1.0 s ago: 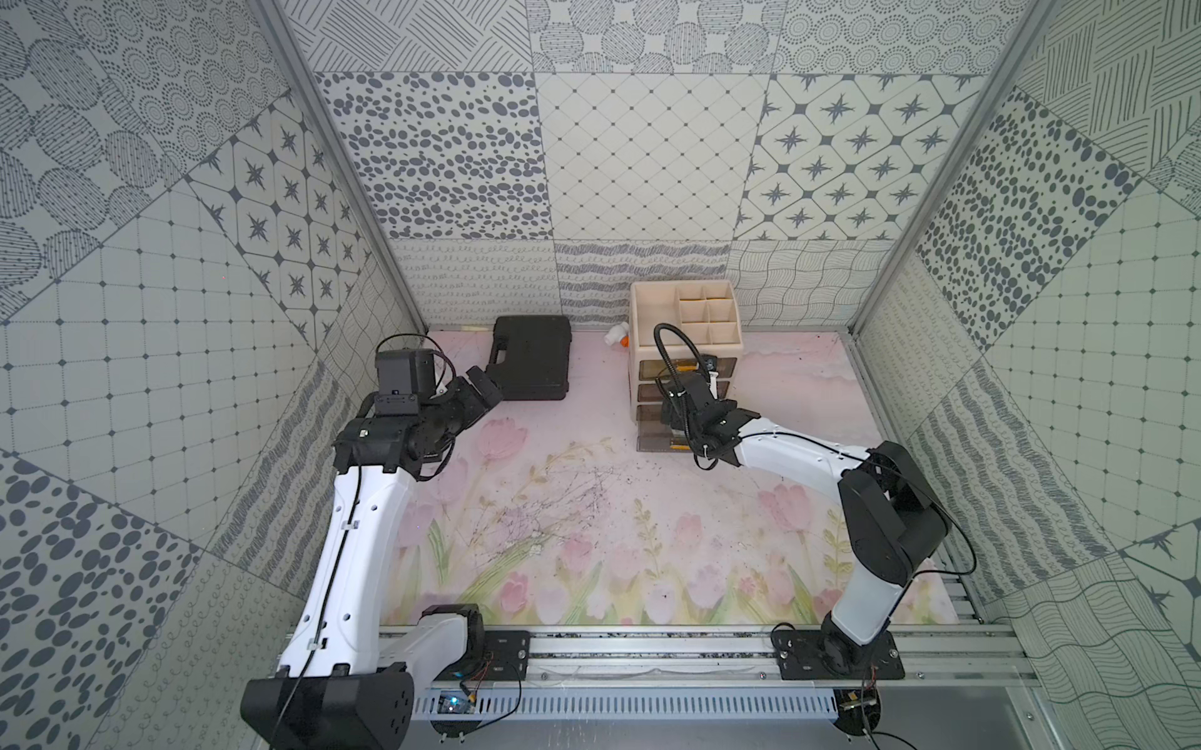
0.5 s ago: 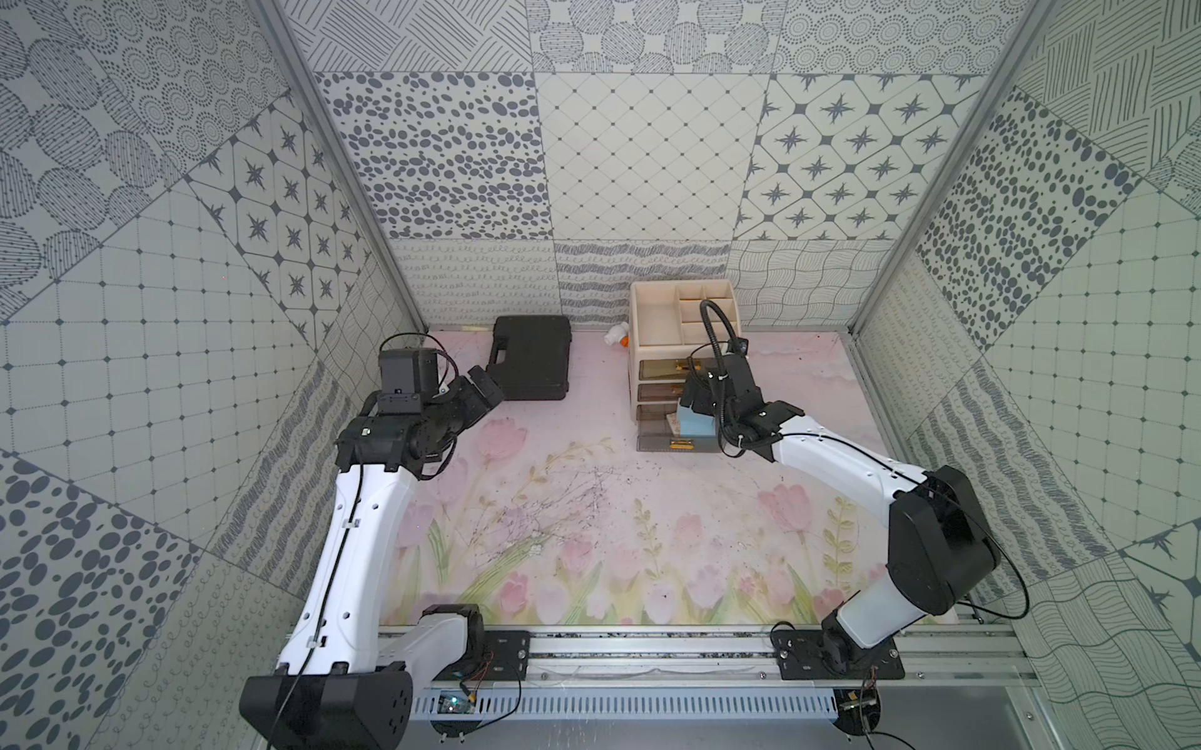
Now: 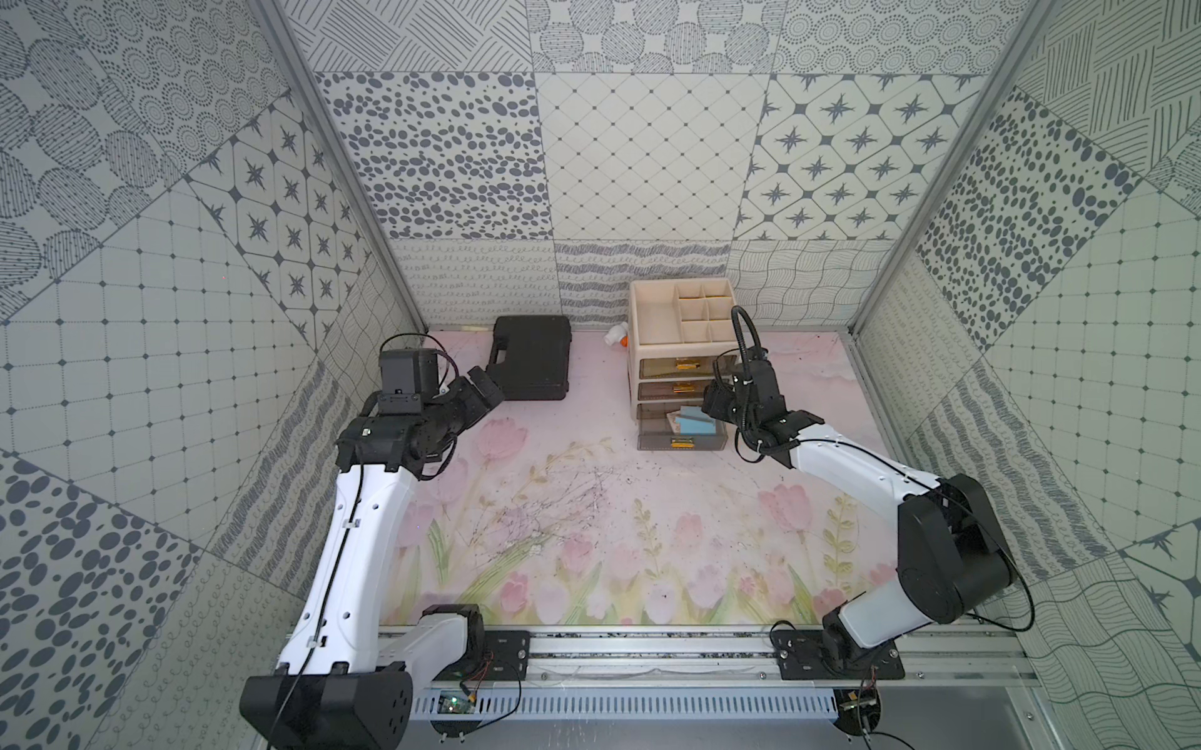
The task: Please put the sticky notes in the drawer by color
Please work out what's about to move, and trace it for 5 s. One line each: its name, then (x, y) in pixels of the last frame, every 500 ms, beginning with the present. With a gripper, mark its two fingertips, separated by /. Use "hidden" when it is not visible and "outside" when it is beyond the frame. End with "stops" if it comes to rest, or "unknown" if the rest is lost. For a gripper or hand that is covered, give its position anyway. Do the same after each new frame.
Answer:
translucent gray drawer with orange handle: (681, 429) (681, 429) (680, 429) (674, 424) (666, 420) (666, 420) (666, 420) (666, 420) (666, 417) (666, 410) (666, 403)
robot's left gripper: (459, 419)/(498, 385) (463, 422)/(502, 389) (466, 421)/(505, 389) (466, 426)/(505, 394) (469, 429)/(508, 397) (496, 410)/(526, 385) (561, 325)/(595, 304) (617, 308)/(652, 299) (619, 322)/(641, 319) stops
robot's right gripper: (706, 390)/(734, 398) (716, 420)/(734, 425) (711, 431)/(726, 435) (699, 426)/(715, 431) (687, 416)/(707, 421) (669, 422)/(672, 422) (665, 446)/(666, 446) (677, 447)/(677, 447) (677, 445)/(678, 445) (671, 439)/(671, 439) (677, 415)/(678, 414)

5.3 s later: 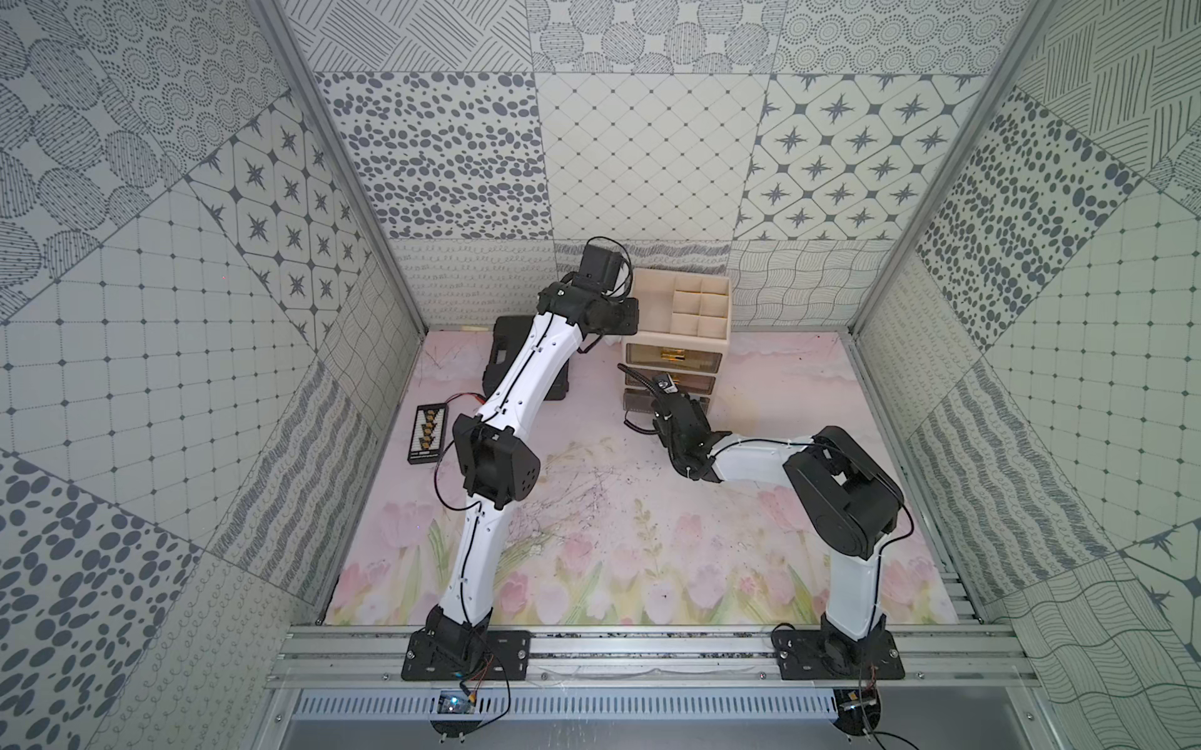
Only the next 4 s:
robot's left gripper: (625, 321)/(640, 322) (629, 325)/(644, 326) (617, 324)/(657, 326) (571, 322)/(615, 317) (520, 412)/(566, 407) (489, 436)/(533, 432) (488, 452)/(530, 452) (481, 438)/(524, 436) (480, 438)/(523, 436)
robot's right gripper: (677, 406)/(679, 406) (677, 394)/(681, 393) (681, 381)/(690, 379) (703, 343)/(755, 339) (781, 370)/(830, 380) (776, 397)/(823, 402) (783, 406)/(829, 412) (773, 422)/(817, 425) (764, 425)/(806, 425)

